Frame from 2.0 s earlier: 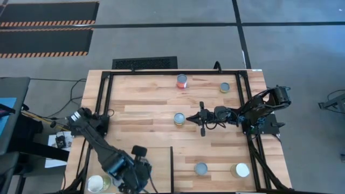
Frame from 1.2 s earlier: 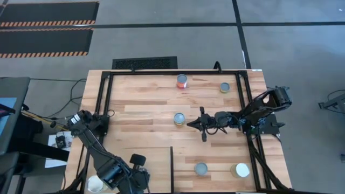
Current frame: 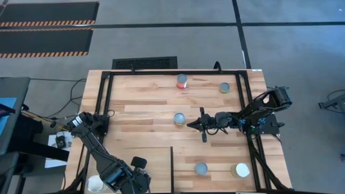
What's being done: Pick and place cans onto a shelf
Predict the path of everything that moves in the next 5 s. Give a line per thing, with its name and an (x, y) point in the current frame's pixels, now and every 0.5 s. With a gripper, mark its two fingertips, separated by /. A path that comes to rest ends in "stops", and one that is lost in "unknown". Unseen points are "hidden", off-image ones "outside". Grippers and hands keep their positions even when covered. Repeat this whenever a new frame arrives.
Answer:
brown-labelled can with grey lid: (201, 169) (201, 169) (201, 169) (201, 169) (201, 169) (201, 169) (201, 169) (200, 168) (194, 167) (179, 170) (164, 176)
robot's left gripper: (139, 184)/(139, 185) (149, 177)/(148, 179) (169, 169)/(169, 169) (166, 134)/(166, 134) (154, 110)/(154, 110) (148, 106)/(148, 106) stops
robot's right gripper: (187, 126)/(187, 125) (187, 125)/(187, 125) (186, 124)/(186, 124) (185, 114)/(185, 114) (186, 126)/(186, 124) (210, 157)/(207, 150) (209, 176)/(205, 169) (203, 174)/(202, 171) (200, 170)/(199, 169) (182, 177)/(182, 177) (170, 183)/(169, 182)

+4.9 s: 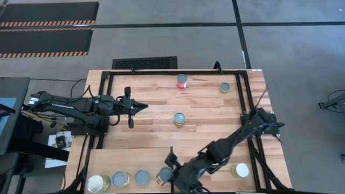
short yellow can with silver lid: (179, 119) (179, 119) (179, 119) (179, 119) (179, 119) (179, 119) (179, 119) (179, 119) (179, 119) (182, 118) (189, 115)
robot's left gripper: (148, 106)/(148, 106) (148, 106)/(148, 106) (148, 106)/(148, 106) (148, 107)/(148, 107) (148, 109)/(148, 109) (150, 111)/(150, 111) (164, 120)/(164, 120) (174, 124)/(174, 124) (178, 118)/(178, 122) stops
robot's right gripper: (171, 183)/(171, 182) (169, 182)/(168, 181) (168, 184)/(166, 182) (169, 186)/(165, 182) (181, 169)/(181, 169) (189, 134)/(189, 134) (195, 116)/(195, 116) stops

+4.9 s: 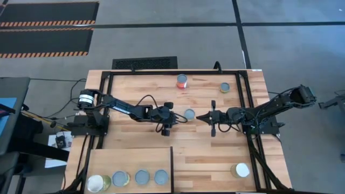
short yellow can with silver lid: (189, 115) (190, 115) (190, 115) (190, 115) (189, 114) (187, 114) (186, 114) (182, 116) (179, 115) (176, 114) (170, 124)
robot's right gripper: (196, 118)/(196, 117) (196, 118)/(196, 118) (197, 119)/(197, 118) (200, 119)/(200, 119) (198, 119)/(198, 119) (189, 120)/(189, 120) (189, 124)/(189, 123) (188, 115)/(188, 115) (186, 117)/(186, 117) (187, 118)/(187, 118) (193, 117)/(193, 116)

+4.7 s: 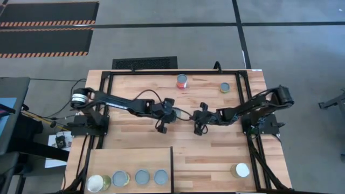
short yellow can with silver lid: (175, 114) (167, 131) (159, 148) (161, 155) (161, 158) stops
robot's left gripper: (175, 119)/(175, 119) (164, 125)/(164, 125) (157, 152)/(157, 152) (158, 162)/(158, 162) (158, 163)/(158, 163) (159, 165)/(159, 165) (160, 164)/(158, 167) (157, 159)/(155, 163) (159, 148)/(159, 148) (152, 131)/(152, 131) (151, 131)/(151, 131)
robot's right gripper: (190, 118)/(190, 118) (194, 116)/(194, 116) (192, 119)/(192, 119) (195, 118)/(195, 118) (196, 118)/(196, 118) (196, 118)/(196, 118) (196, 118)/(196, 118) (196, 118)/(196, 118) (195, 113)/(195, 113) (190, 91)/(191, 89) (183, 85)/(184, 78)

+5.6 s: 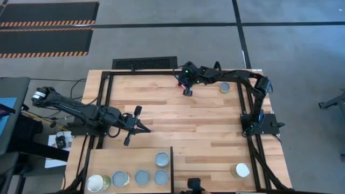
red and white can: (183, 81) (175, 93) (164, 108) (163, 109) (167, 112) (167, 113) (168, 113) (169, 119) (169, 125) stops
robot's left gripper: (151, 132)/(151, 132) (151, 132)/(151, 132) (151, 130)/(151, 130) (151, 130)/(151, 130) (151, 130)/(151, 130) (151, 130)/(151, 130) (152, 130)/(152, 130) (152, 130)/(152, 130) (152, 130)/(152, 130) (159, 133)/(159, 133) (162, 137)/(162, 138)
robot's right gripper: (182, 83)/(182, 82) (172, 103)/(172, 103) (164, 112)/(164, 112) (165, 112)/(165, 111) (168, 114)/(167, 114) (168, 115)/(168, 115) (169, 116)/(169, 115) (169, 117)/(169, 114) (177, 117)/(177, 117) (187, 118)/(187, 118) (187, 123)/(187, 123)

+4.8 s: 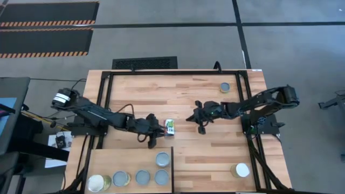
brown-labelled can with grey lid: (162, 177) (162, 182) (162, 186) stops
short yellow can with silver lid: (163, 160) (163, 164) (164, 168) stops
red and white can: (169, 127) (169, 127) (169, 127) (169, 127) (169, 127) (168, 127) (168, 127) (168, 129) (163, 126) (161, 124) (159, 121)
pale-labelled can with grey lid: (121, 178) (121, 183) (121, 186) stops
green can with white lid: (99, 183) (99, 186) (100, 190) stops
robot's left gripper: (164, 133)/(164, 136) (164, 136)/(164, 138) (167, 131)/(167, 133) (164, 123)/(164, 125) (162, 121)/(162, 121) (161, 122)/(161, 122) (161, 122)/(161, 122) (161, 122)/(161, 122) (161, 122)/(161, 122) (158, 122)/(158, 122) (154, 124)/(154, 124)
robot's right gripper: (186, 121)/(186, 120) (187, 125)/(187, 123) (186, 121)/(186, 119) (185, 119)/(185, 117) (178, 118)/(176, 113) (174, 118)/(171, 115) (173, 122)/(171, 119) (173, 124)/(171, 122) (171, 124)/(171, 124) (172, 121)/(172, 121) (169, 118)/(167, 113)

